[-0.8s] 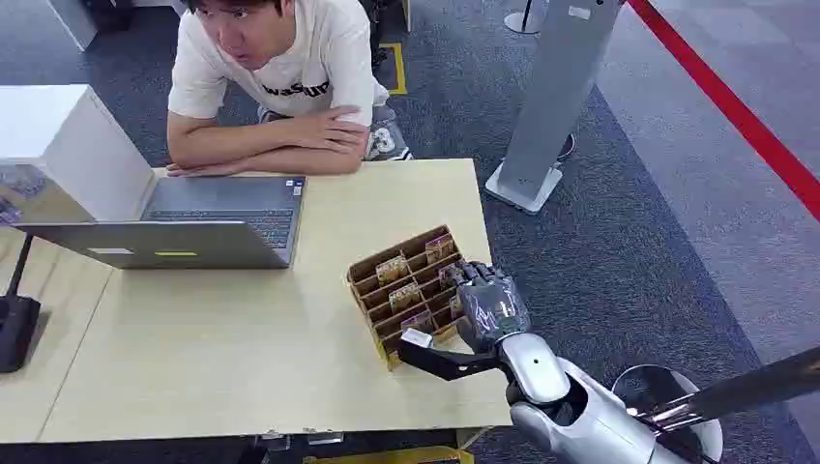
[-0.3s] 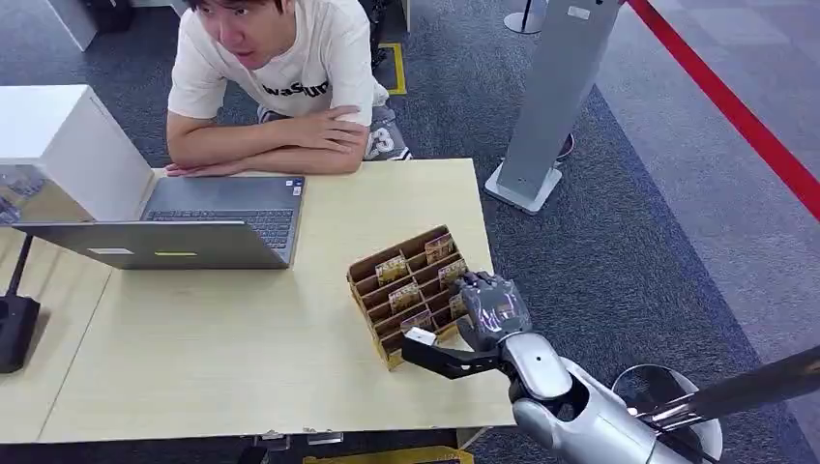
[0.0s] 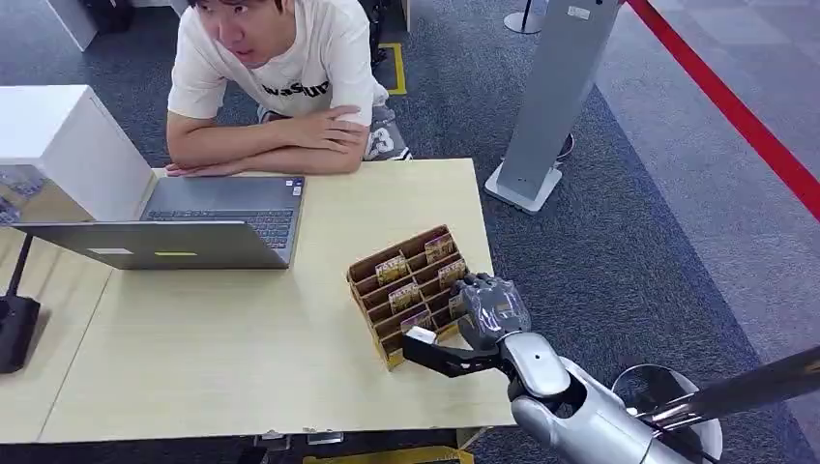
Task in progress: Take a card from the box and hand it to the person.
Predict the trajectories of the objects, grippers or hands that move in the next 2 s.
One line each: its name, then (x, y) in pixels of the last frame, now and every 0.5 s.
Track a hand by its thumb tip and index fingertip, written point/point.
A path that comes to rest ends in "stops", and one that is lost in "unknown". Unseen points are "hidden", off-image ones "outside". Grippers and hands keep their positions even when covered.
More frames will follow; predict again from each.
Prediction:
small printed card: (463, 304) (461, 311) (460, 308) (463, 299) (453, 248)
robot hand: (461, 318)/(457, 286) (464, 315)/(459, 299) (464, 311)/(459, 300) (466, 304)/(463, 291) (464, 255)/(463, 242)
human hand on the left: (360, 109)/(368, 128) (360, 109)/(368, 128) (360, 109)/(368, 128) (357, 97)/(364, 114) (211, 164)/(194, 171)
human hand on the right: (190, 163)/(165, 168) (190, 163)/(165, 168) (190, 163)/(165, 168) (190, 153)/(170, 167) (367, 196)/(370, 206)

